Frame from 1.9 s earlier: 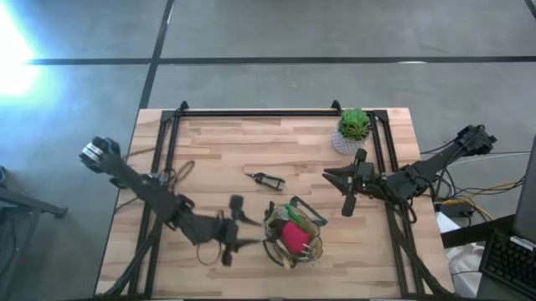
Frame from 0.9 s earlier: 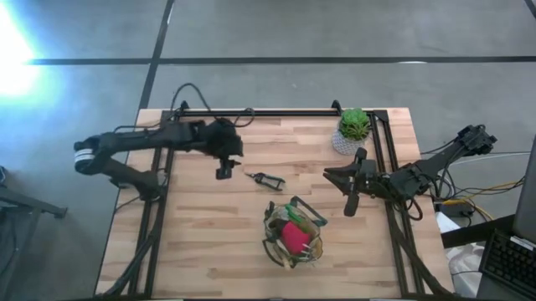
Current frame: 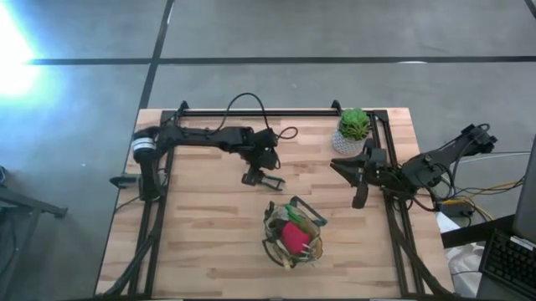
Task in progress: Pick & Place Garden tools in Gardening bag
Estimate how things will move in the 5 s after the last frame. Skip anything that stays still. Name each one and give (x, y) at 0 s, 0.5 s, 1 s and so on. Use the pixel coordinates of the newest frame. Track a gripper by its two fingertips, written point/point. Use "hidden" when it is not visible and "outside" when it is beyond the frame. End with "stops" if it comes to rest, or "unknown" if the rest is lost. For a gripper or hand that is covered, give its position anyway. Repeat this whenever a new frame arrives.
pruning shears: (267, 181) (267, 181) (267, 181) (266, 181) (263, 181) (256, 176) (249, 166) (250, 159) (263, 169) (275, 194) (287, 220)
robot's left gripper: (268, 167)/(264, 175) (270, 172)/(266, 180) (271, 175)/(267, 182) (269, 178)/(268, 183) (266, 182)/(265, 183) (259, 180)/(258, 181) (251, 162)/(251, 164) (253, 152)/(253, 154) (266, 163)/(266, 165) (278, 185)/(277, 187) (294, 210)/(292, 212)
robot's right gripper: (330, 165)/(331, 162) (330, 164)/(331, 161) (330, 163)/(331, 160) (330, 163)/(331, 160) (330, 163)/(331, 160) (330, 163)/(331, 160) (330, 163)/(331, 160) (330, 163)/(331, 160) (329, 153)/(330, 150) (330, 139)/(332, 137) (332, 140)/(333, 138)

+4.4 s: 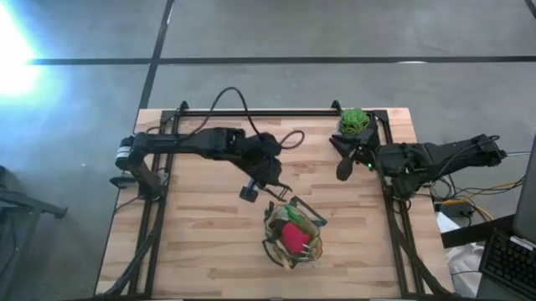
pruning shears: (273, 188) (285, 217) (294, 234) (298, 237) (298, 240) stops
robot's left gripper: (276, 182)/(276, 184) (292, 205)/(291, 207) (296, 218)/(295, 220) (303, 225)/(302, 227) (306, 226)/(305, 228) (301, 222)/(300, 224) (298, 223)/(297, 225) (296, 226)/(294, 228) (294, 229)/(293, 230) stops

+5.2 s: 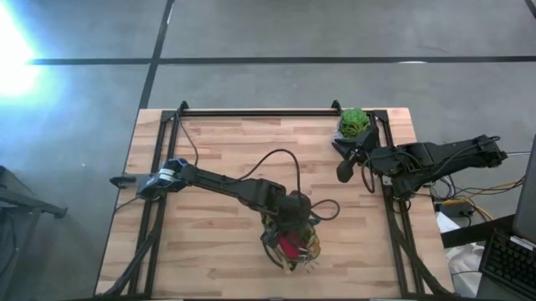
robot's left gripper: (295, 227)/(292, 232) (298, 226)/(294, 231) (292, 222)/(289, 227) (286, 207)/(286, 207) (270, 182)/(270, 182) (234, 170)/(234, 170) (222, 174)/(222, 174) (219, 173)/(219, 173) (220, 167)/(220, 167) (219, 170)/(219, 171) (218, 174)/(218, 175)
robot's right gripper: (332, 143)/(334, 141) (332, 143)/(334, 141) (332, 143)/(334, 141) (335, 147)/(337, 144) (347, 156)/(348, 154) (346, 183)/(346, 182) (345, 180)/(345, 180) (345, 179)/(345, 179) (341, 170)/(341, 170) (342, 160)/(342, 160) (342, 160)/(342, 160)

